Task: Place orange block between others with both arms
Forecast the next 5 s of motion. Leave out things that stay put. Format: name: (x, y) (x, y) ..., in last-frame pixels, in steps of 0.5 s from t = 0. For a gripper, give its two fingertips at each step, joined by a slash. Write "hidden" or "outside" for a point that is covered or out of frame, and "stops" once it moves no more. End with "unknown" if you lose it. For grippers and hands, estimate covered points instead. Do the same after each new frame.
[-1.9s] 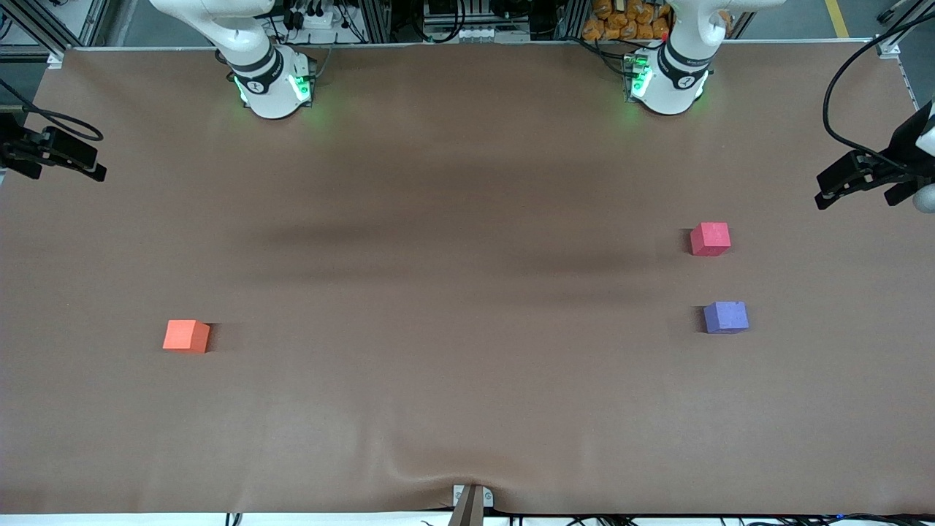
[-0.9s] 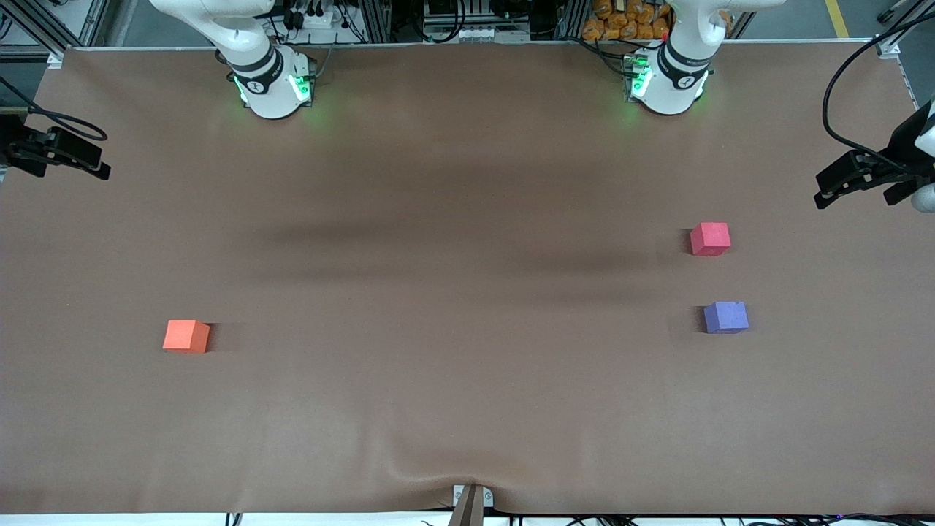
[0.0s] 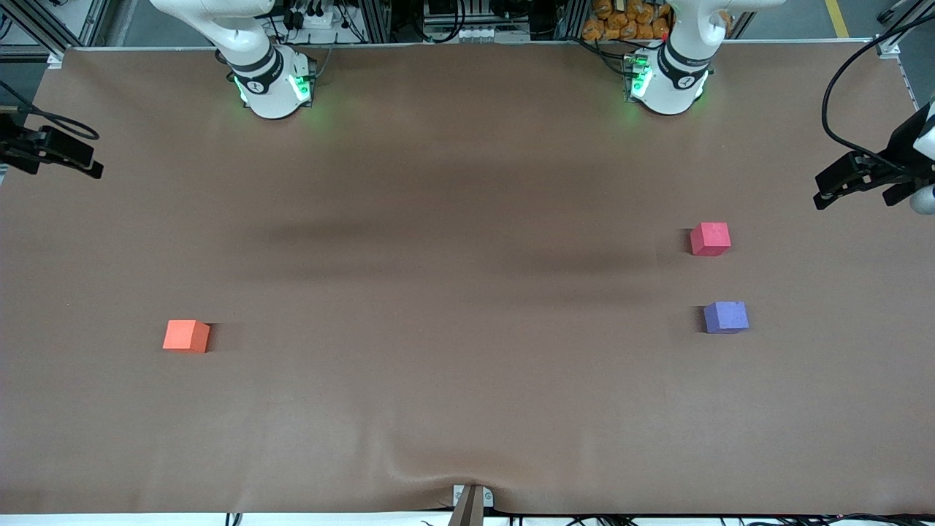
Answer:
robot's right gripper: (40, 169)/(99, 173) (31, 175)/(90, 179) (20, 174)/(78, 180) (20, 172)/(78, 178) (16, 171)/(74, 178) (17, 170)/(74, 178) (15, 169)/(72, 178) (28, 190)/(82, 199) (51, 264)/(100, 273) (112, 324)/(154, 332) (151, 330)/(189, 336)

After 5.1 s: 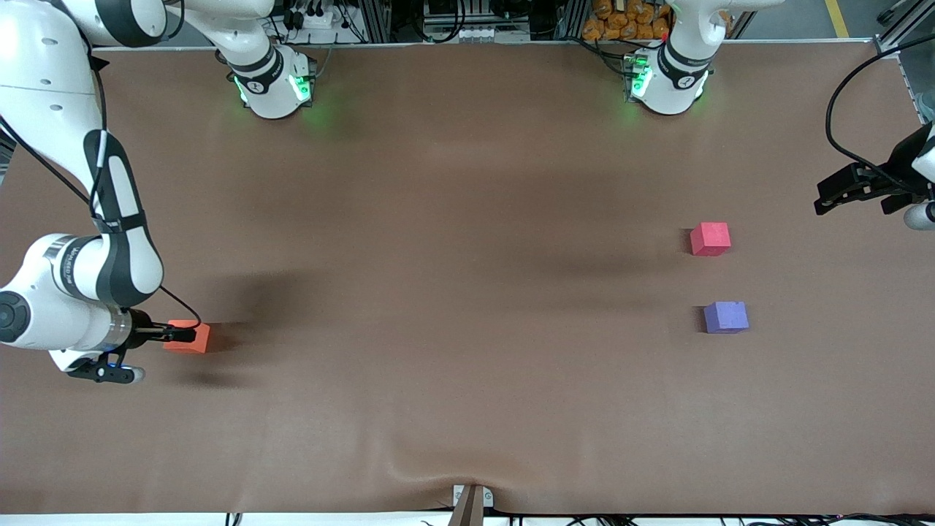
orange block: (186, 336) (186, 336) (186, 336) (191, 336) (244, 325) (353, 304) (429, 285) (442, 279) (456, 274) (465, 270) (465, 270)
robot's left gripper: (819, 210)/(881, 208) (817, 212)/(878, 210) (817, 213)/(878, 211) (817, 213)/(878, 211) (817, 213)/(878, 211) (812, 218)/(872, 216) (805, 224)/(864, 222) (770, 239)/(824, 240) (728, 249)/(780, 250) (695, 253)/(748, 251) (627, 259)/(679, 257)
robot's right gripper: (152, 330)/(190, 335) (162, 335)/(199, 339) (172, 337)/(197, 340) (176, 337)/(199, 339) (224, 332)/(249, 328) (340, 303)/(365, 298) (426, 284)/(449, 284) (452, 272)/(474, 273) (446, 274)/(484, 275) (421, 272)/(463, 274) (300, 297)/(345, 301)

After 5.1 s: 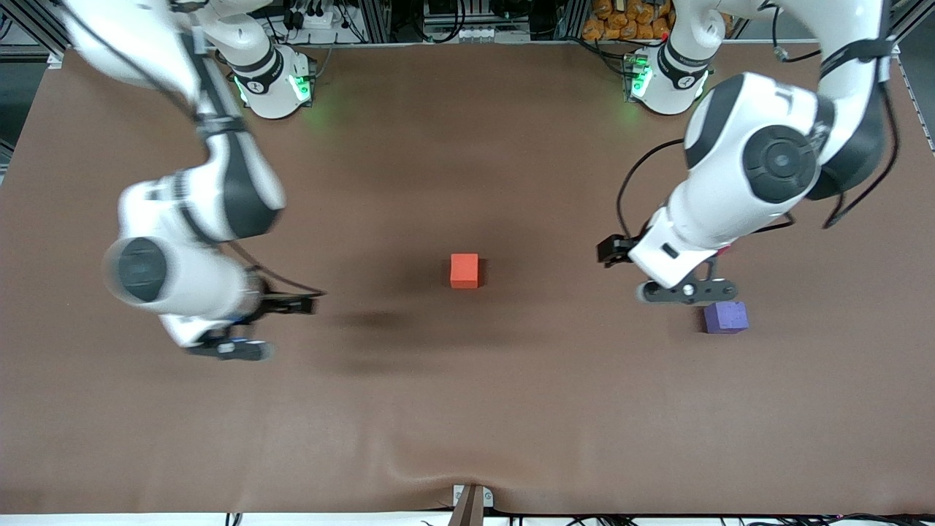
orange block: (465, 270) (465, 270) (465, 270) (465, 270) (465, 270) (465, 270) (465, 270) (465, 270) (474, 274) (528, 297) (605, 310)
robot's left gripper: (610, 263)/(661, 262) (539, 267)/(587, 264) (481, 275)/(526, 271) (449, 283)/(489, 281) (433, 268)/(473, 265) (441, 272)/(480, 269) (446, 272)/(484, 270) (451, 274)/(482, 272) (454, 275)/(475, 274) (502, 289)/(523, 287) (596, 314)/(618, 307)
robot's right gripper: (263, 304)/(308, 308) (152, 281)/(200, 283) (76, 222)/(134, 217) (49, 189)/(111, 185) (51, 187)/(111, 188) (60, 197)/(119, 199) stops

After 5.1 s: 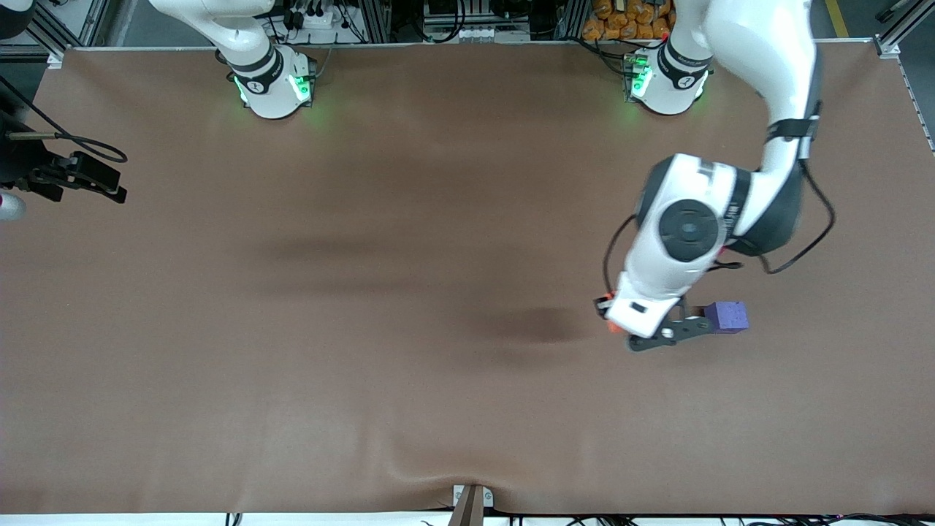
orange block: (627, 313) (682, 302) (736, 292) (732, 277) (729, 276) (726, 277) stops
robot's left gripper: (616, 316)/(639, 310) (711, 319)/(735, 315) (732, 295)/(754, 293) (727, 280)/(748, 279) (724, 278)/(745, 277) (722, 279)/(743, 278) (720, 280)/(740, 279) (715, 283)/(735, 282) (710, 284)/(743, 284) (722, 292)/(765, 291) (753, 308)/(802, 307)
robot's right gripper: (64, 196)/(122, 197) (70, 193)/(128, 194) (76, 187)/(132, 188) (76, 186)/(132, 188) (75, 186)/(132, 187) (72, 190)/(129, 191) (73, 193)/(130, 194) (73, 193)/(130, 194) (73, 194)/(131, 195) (91, 207)/(146, 207) (103, 216)/(156, 216)

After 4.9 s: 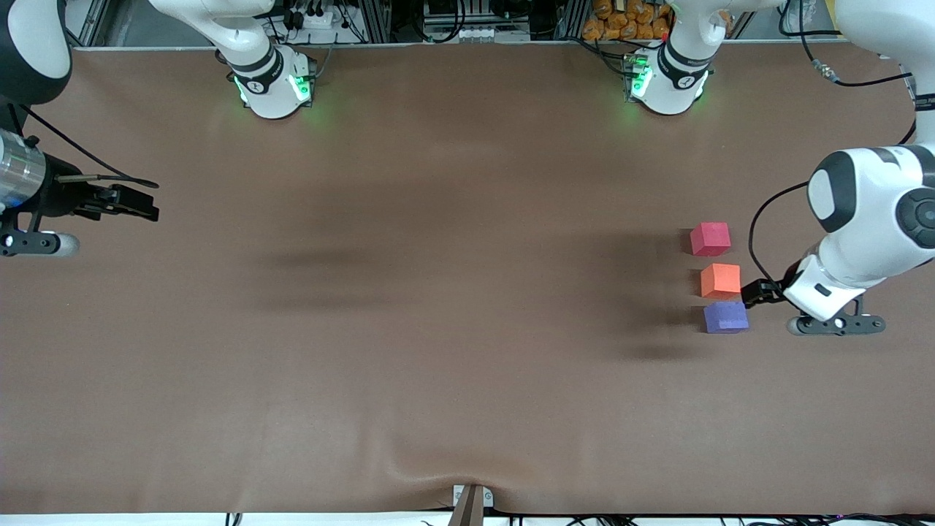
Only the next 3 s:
robot's left gripper: (749, 305)/(797, 303) (783, 313)/(837, 311) (810, 290)/(869, 288) (840, 241)/(907, 239) (848, 191)/(918, 189) (846, 187)/(915, 185) unknown

